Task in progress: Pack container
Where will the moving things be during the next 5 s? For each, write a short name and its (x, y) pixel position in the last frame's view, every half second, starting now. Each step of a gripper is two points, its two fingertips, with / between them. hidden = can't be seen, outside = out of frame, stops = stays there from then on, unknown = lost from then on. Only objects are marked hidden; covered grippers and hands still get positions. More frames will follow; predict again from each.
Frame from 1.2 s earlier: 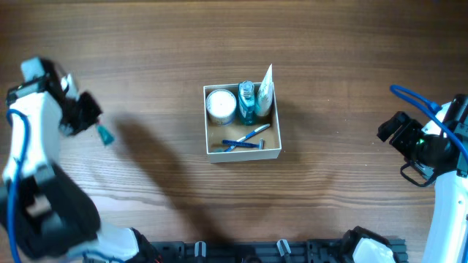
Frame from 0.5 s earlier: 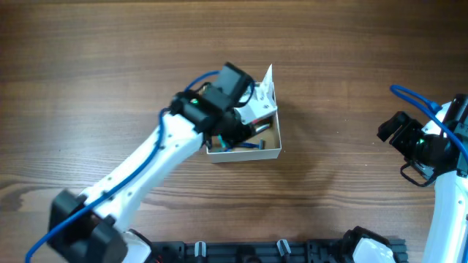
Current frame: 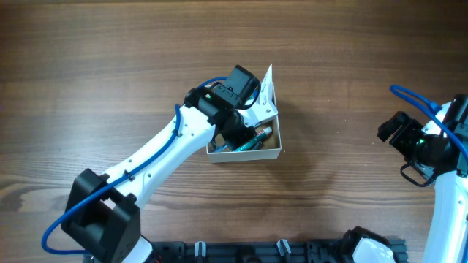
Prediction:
robot's left gripper: (243, 126)/(249, 138) (114, 78)/(160, 85) (103, 89)/(144, 87) (108, 139)/(152, 139) (112, 150)/(154, 148) (112, 150)/(154, 149) (112, 151)/(154, 149) (112, 151)/(154, 149) (120, 162)/(162, 163) (123, 134)/(163, 138) (127, 138)/(166, 142)
robot's right gripper: (382, 127)/(411, 154) (362, 81)/(402, 93) (339, 65)/(381, 68) (349, 138)/(391, 142) (341, 150)/(380, 157) (334, 146)/(373, 144) (323, 139)/(363, 131) stops

